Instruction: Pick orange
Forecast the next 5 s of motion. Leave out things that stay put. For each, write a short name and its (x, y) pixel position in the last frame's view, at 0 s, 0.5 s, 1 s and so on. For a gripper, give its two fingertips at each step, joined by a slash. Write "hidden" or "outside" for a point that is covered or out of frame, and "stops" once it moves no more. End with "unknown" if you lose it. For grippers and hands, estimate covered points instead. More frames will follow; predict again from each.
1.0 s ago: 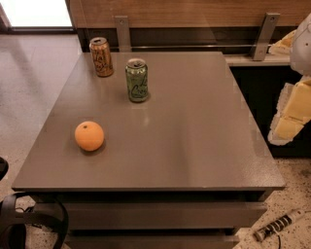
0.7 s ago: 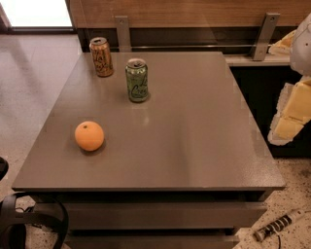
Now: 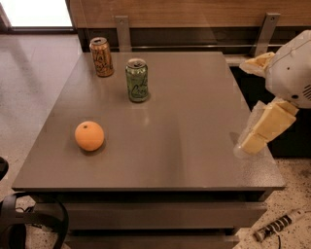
orange: (89, 136) (89, 136) (89, 136) (89, 136) (89, 136) (89, 136) (89, 136) (89, 137) (86, 139) (84, 140) (84, 125)
robot gripper: (240, 154)/(241, 66) (202, 167)/(209, 82) (190, 171)/(198, 88) (158, 167)/(172, 87) (127, 164)/(145, 86) (102, 172)/(123, 101) (87, 171)/(110, 107) (77, 164)/(97, 112) (73, 149)/(84, 123) (71, 150)/(81, 124) (71, 135)/(80, 109)

